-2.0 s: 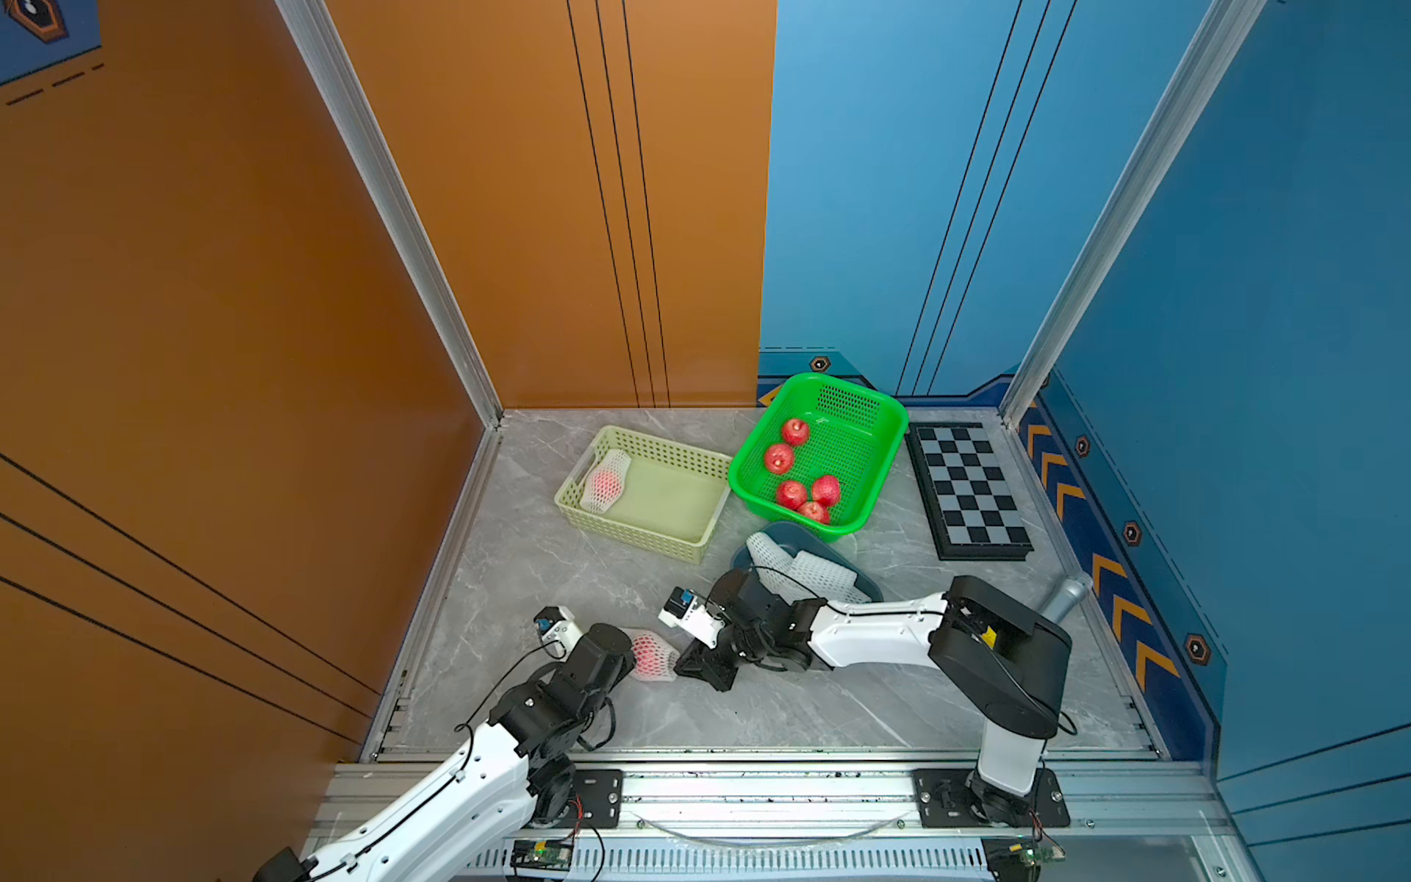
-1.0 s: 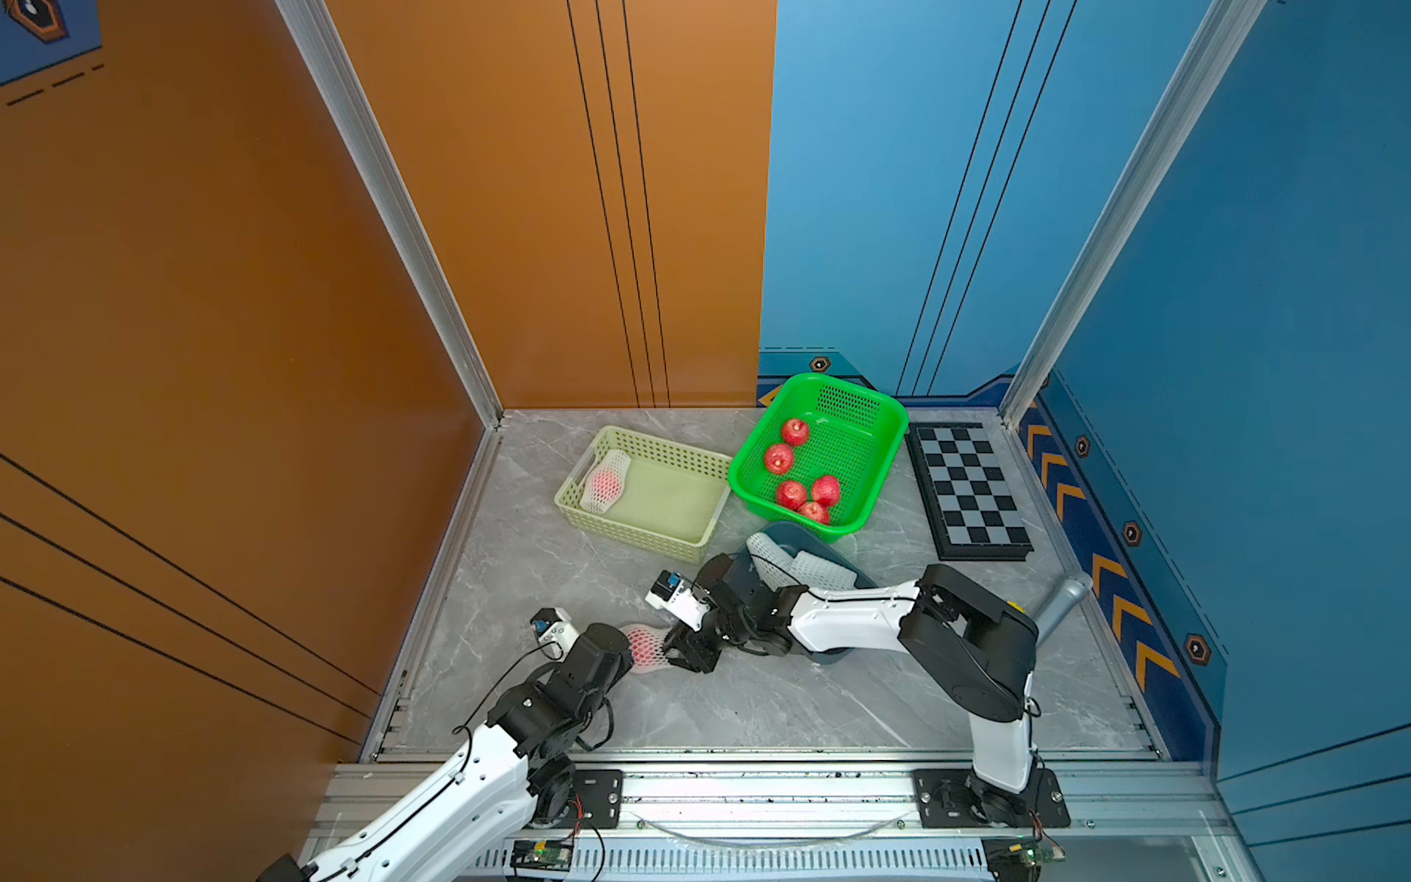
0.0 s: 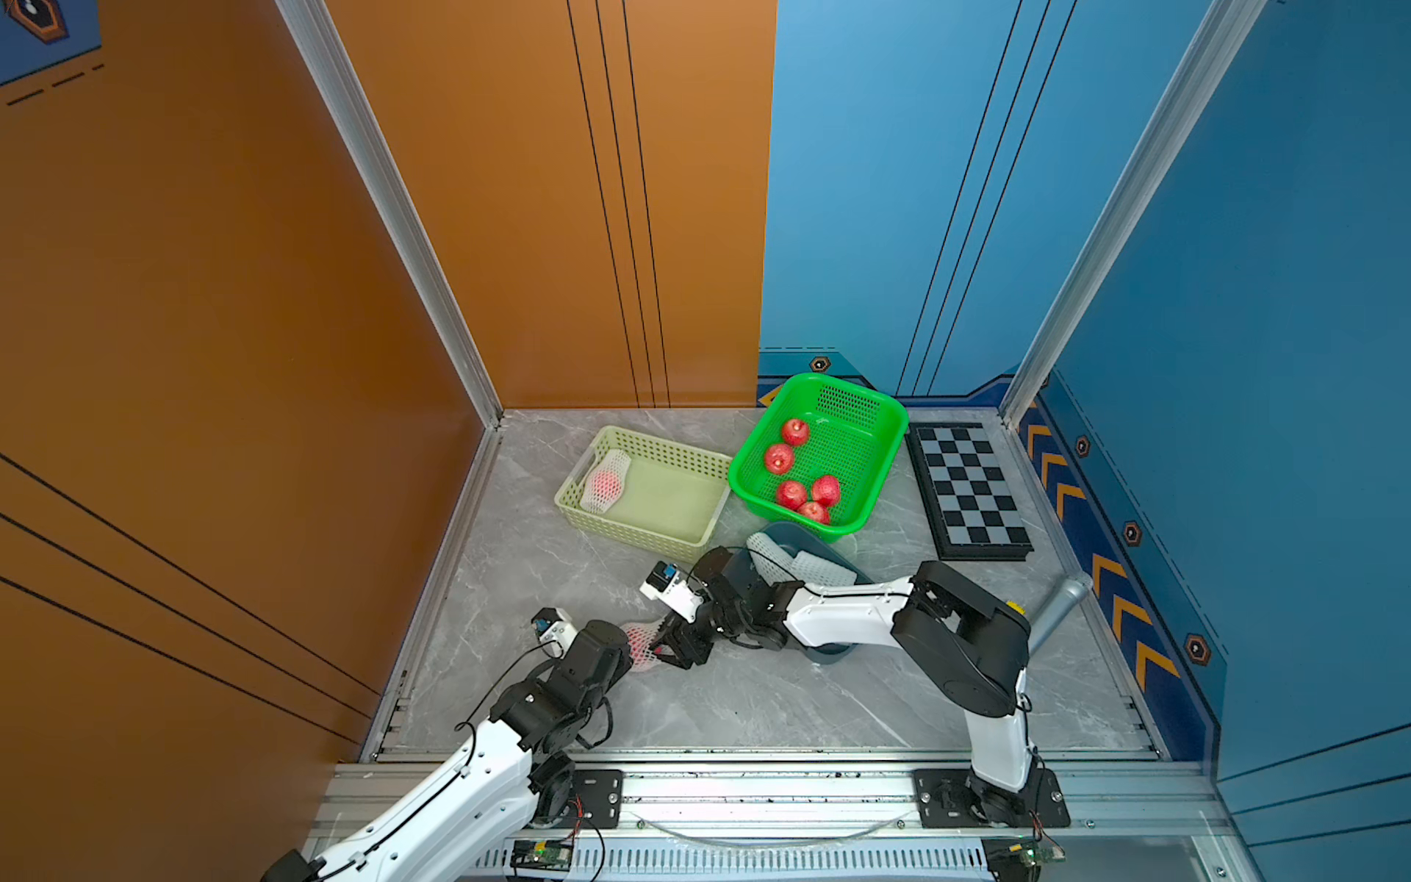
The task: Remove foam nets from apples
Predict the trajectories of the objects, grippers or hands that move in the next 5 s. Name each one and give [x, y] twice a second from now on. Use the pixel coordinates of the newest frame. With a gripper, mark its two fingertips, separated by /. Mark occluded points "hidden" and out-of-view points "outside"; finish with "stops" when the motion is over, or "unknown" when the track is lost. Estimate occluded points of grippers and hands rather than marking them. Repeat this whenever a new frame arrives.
red apple: [642, 644] [644, 644] [648, 644] [676, 648] [695, 657] [714, 666] [725, 654] [723, 644] [724, 639] [728, 602] [792, 512]
white foam net: [639, 646] [638, 645] [638, 643] [645, 641] [648, 643] [650, 646] [653, 646] [656, 646] [661, 642] [668, 633] [680, 617]
robot's left gripper: [609, 650]/[610, 649] [609, 649]/[610, 648] [604, 645]/[605, 644] [605, 642]/[605, 641] [605, 636]/[605, 635] [610, 632]/[611, 632] [612, 631]/[612, 630] [615, 628]/[616, 628] [622, 624]/[622, 624] [632, 612]/[633, 611] [649, 591]/[650, 590]
robot's right gripper: [646, 655]/[660, 630] [630, 659]/[646, 631] [640, 654]/[654, 630] [664, 654]/[678, 630] [674, 660]/[688, 632] [677, 673]/[694, 636] [680, 661]/[701, 618] [716, 661]/[741, 616] [721, 655]/[740, 622] [727, 613]/[746, 587] [797, 493]/[823, 480]

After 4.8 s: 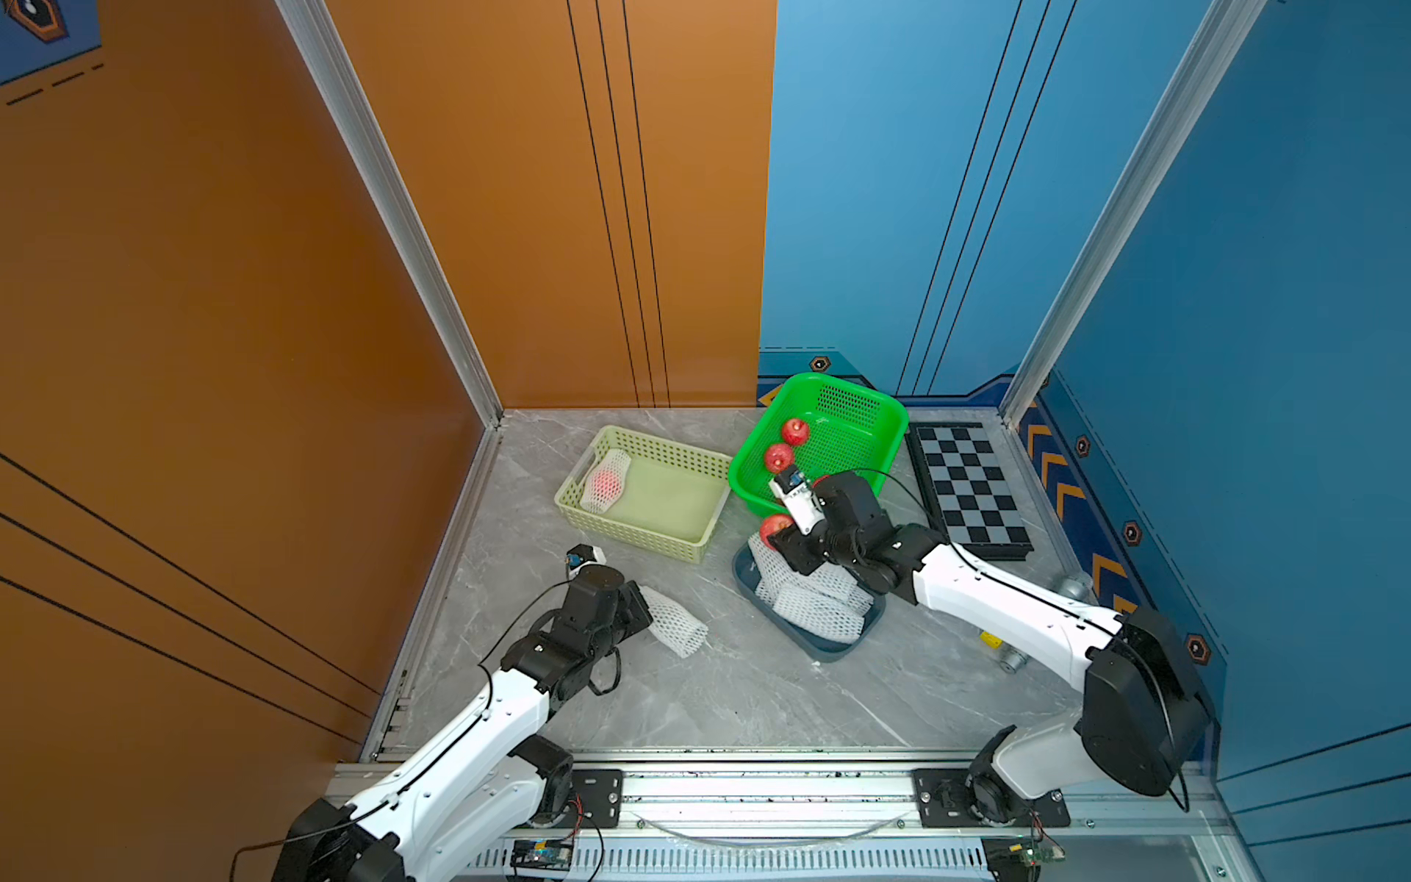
red apple: [776, 531] [816, 483] stops
white foam net: [672, 622] [690, 611] [728, 586] [765, 568] [792, 573] stops
robot's left gripper: [640, 598]/[641, 597] [663, 584]/[664, 583] [691, 566]/[692, 566] [750, 528]/[751, 528] [777, 537]/[778, 537] [774, 543]/[776, 543] [754, 548]/[761, 547] [706, 521]/[739, 513] [648, 509]/[696, 494] [636, 508]/[684, 493] [610, 491]/[659, 473]
robot's right gripper: [770, 539]/[794, 521] [797, 471]/[823, 461] [789, 476]/[821, 460] [806, 460]/[852, 439] [819, 508]/[872, 486] [796, 556]/[811, 546] [767, 591]/[776, 586] [774, 595]/[785, 590] [767, 594]/[779, 588] [767, 573]/[788, 562] [766, 560]/[807, 536]

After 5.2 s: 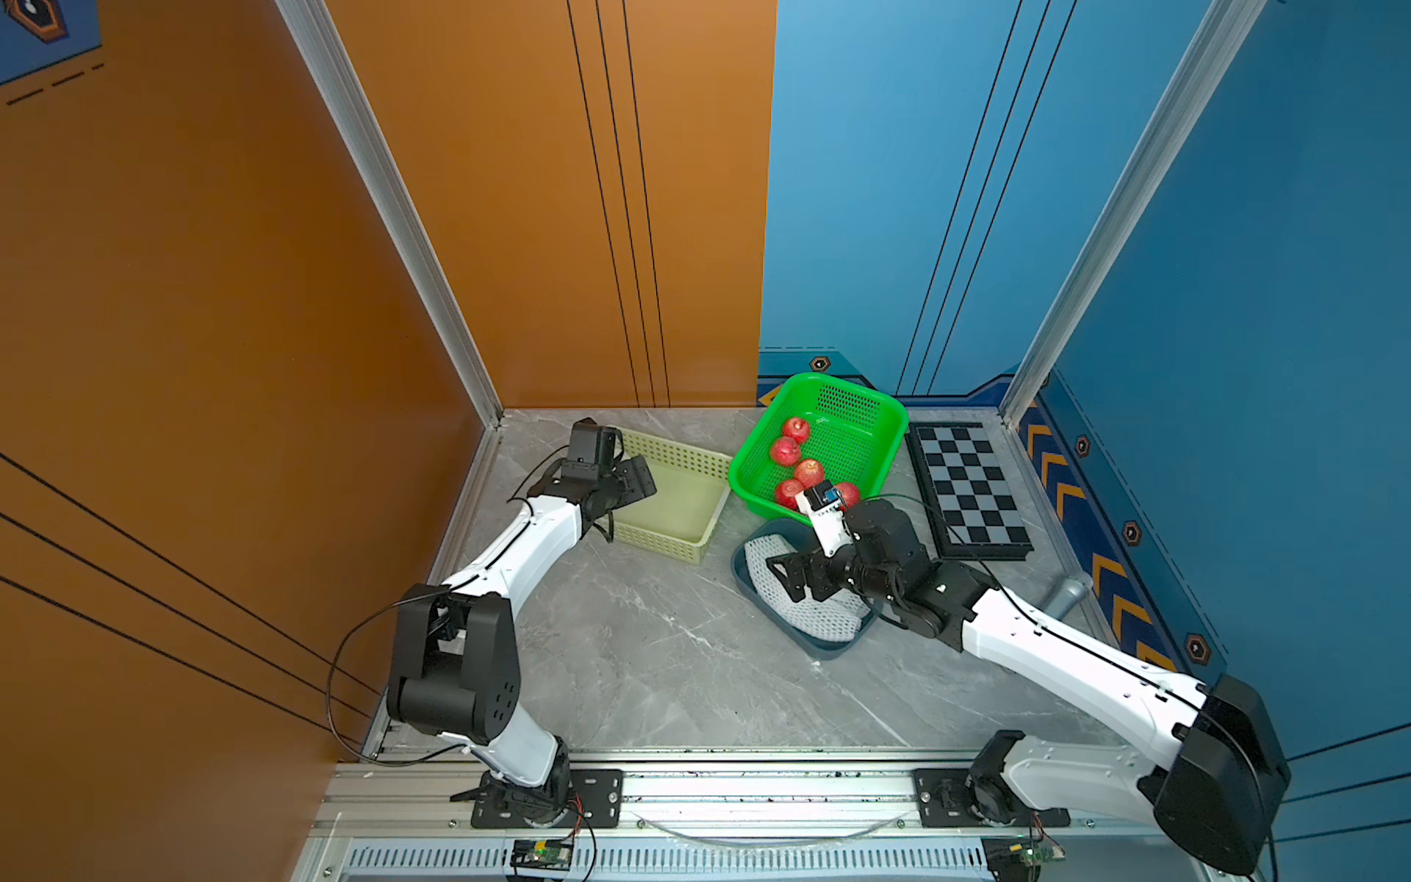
robot's left gripper: [604, 493]/[648, 475] [601, 489]/[635, 478] [594, 491]/[623, 486] [598, 494]/[617, 492] [603, 492]/[606, 491] [607, 491]/[608, 491] [629, 461]/[630, 461] [600, 496]/[627, 499] [584, 494]/[617, 495] [605, 497]/[610, 497] [614, 472]/[615, 472]

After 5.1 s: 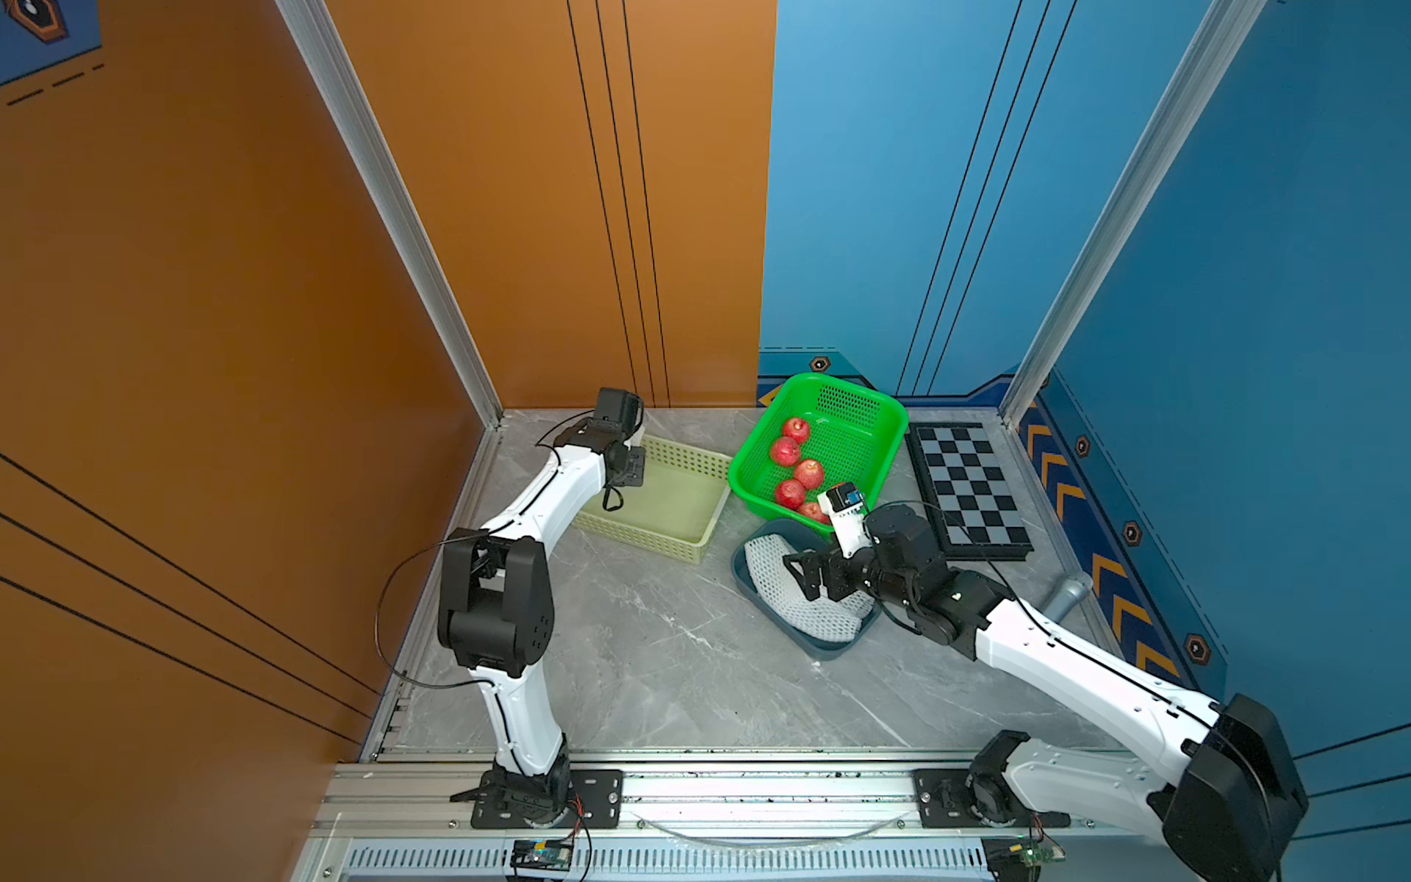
red apple: hidden [699, 499] [716, 639] [713, 662] [699, 665] [697, 672] [694, 667] [692, 659] stops
white foam net: hidden [699, 501] [714, 637] [712, 664] [697, 669] [697, 672] [696, 668] [694, 662] stops
robot's left gripper: [617, 469]/[619, 469] [683, 531]/[684, 531] [693, 666]/[694, 667] [678, 680]/[700, 692] [662, 679]/[697, 688] [655, 661]/[702, 664] [652, 654]/[705, 653] [651, 652]/[703, 646] [637, 641]/[681, 623] [647, 658]/[683, 634] [660, 638]/[693, 609]
robot's right gripper: [785, 560]/[831, 538] [801, 541]/[846, 522] [786, 570]/[823, 540] [756, 615]/[784, 586] [751, 625]/[776, 598] [736, 623]/[757, 598] [718, 660]/[735, 627] [715, 658]/[717, 654] stops

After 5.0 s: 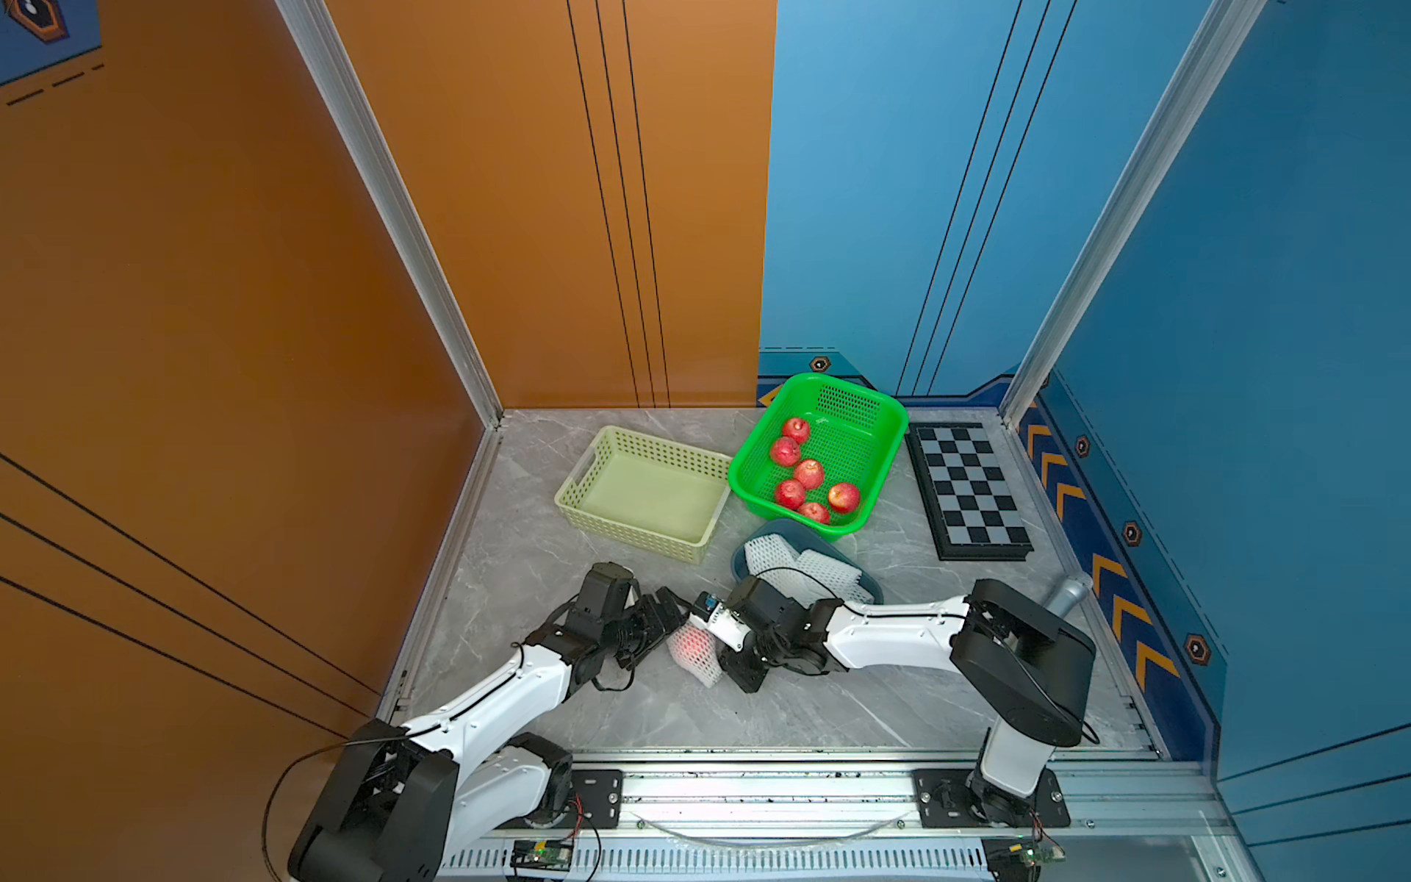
white foam net: [694, 653] [694, 653] [693, 653] [677, 656] [672, 655] stops
robot's left gripper: [659, 639]/[693, 610] [674, 632]/[697, 610] [683, 627]/[694, 617] [658, 630]/[660, 629] [652, 635]/[653, 634] stops
robot's right gripper: [718, 666]/[720, 663] [718, 664]/[719, 661] [714, 664]/[720, 654] [706, 651]/[723, 623] [709, 654]/[710, 651] [693, 659]/[694, 657] [684, 661]/[689, 652] [667, 658]/[678, 638] [664, 653]/[680, 627] [671, 653]/[686, 631] [698, 660]/[713, 637]

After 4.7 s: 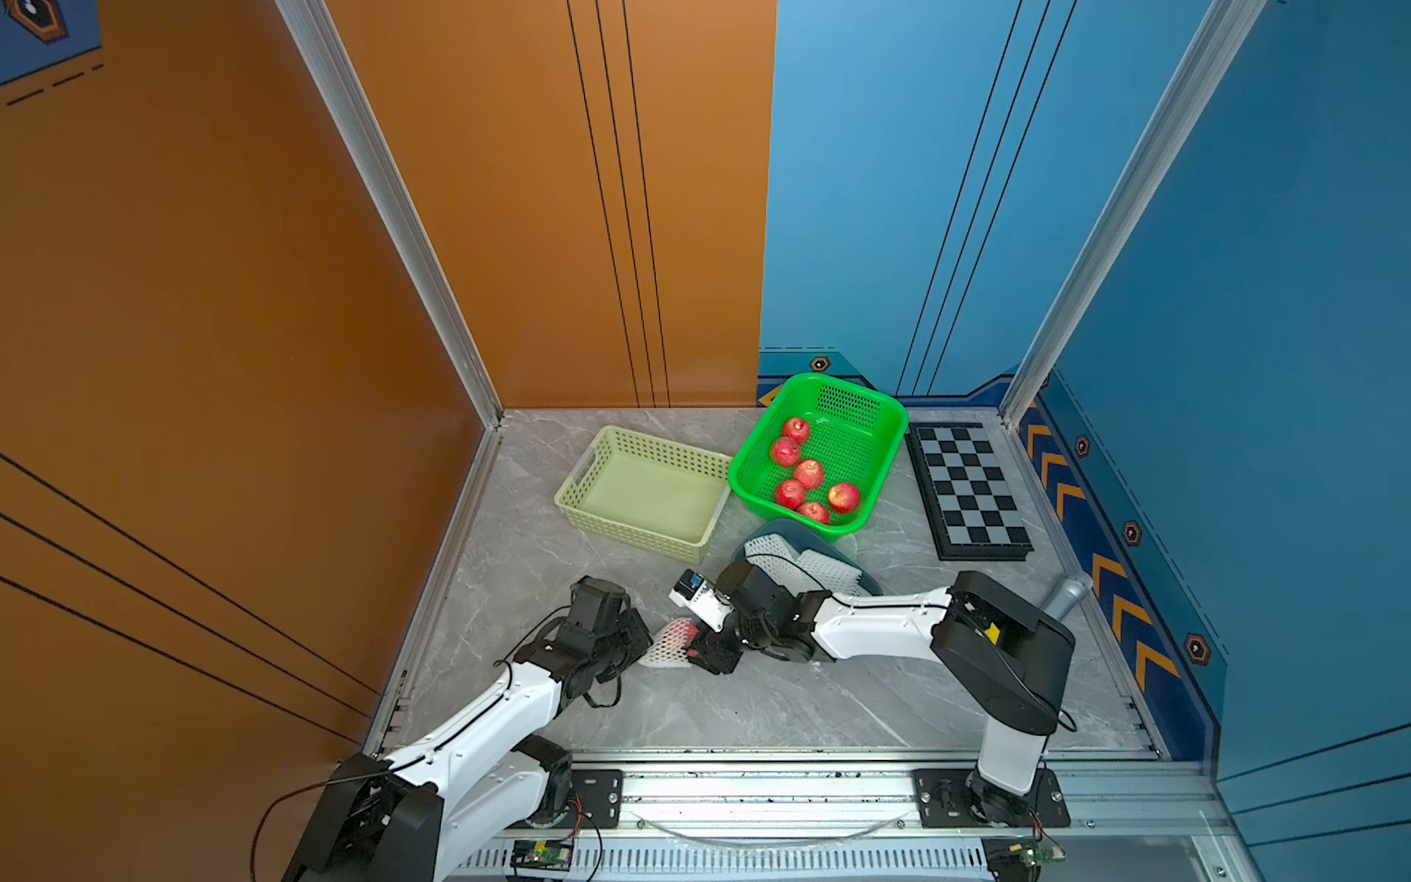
red apple: [686, 639] [698, 644] [703, 644] [703, 644] [718, 610] [769, 532] [812, 483] stops
white foam net: [670, 644] [670, 648] [670, 650] [670, 650] [673, 652] [675, 653] [673, 649] [682, 632] [720, 575] [791, 577] [798, 584]
robot's left gripper: [645, 637]/[646, 636] [644, 639]/[645, 638] [644, 636]/[646, 635] [645, 634]/[646, 633] [646, 633]/[647, 632] [647, 630]/[649, 629] [647, 623]/[648, 622] [660, 606]/[661, 606] [707, 541]/[709, 541] [794, 547]/[795, 547] [798, 548]/[799, 548]
robot's right gripper: [682, 655]/[696, 632] [704, 667]/[722, 639] [700, 666]/[721, 632] [695, 664]/[714, 631] [700, 647]/[716, 620] [766, 540]/[788, 523] [803, 478]/[828, 470] [801, 491]/[833, 479] [805, 476]/[852, 457] [834, 508]/[877, 489] [801, 553]/[804, 552]

